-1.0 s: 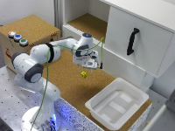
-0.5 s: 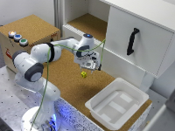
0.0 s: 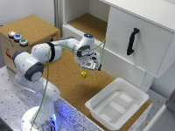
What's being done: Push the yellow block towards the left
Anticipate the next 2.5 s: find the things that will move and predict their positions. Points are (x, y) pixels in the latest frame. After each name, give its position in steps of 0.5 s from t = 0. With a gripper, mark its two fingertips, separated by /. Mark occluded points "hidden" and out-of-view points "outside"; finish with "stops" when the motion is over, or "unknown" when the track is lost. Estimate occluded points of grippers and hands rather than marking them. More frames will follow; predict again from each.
gripper: (92, 69)/(83, 67) (93, 69)/(84, 67) (95, 74)/(86, 70) (95, 76)/(86, 72) (95, 76)/(87, 72) (93, 75)/(89, 73)

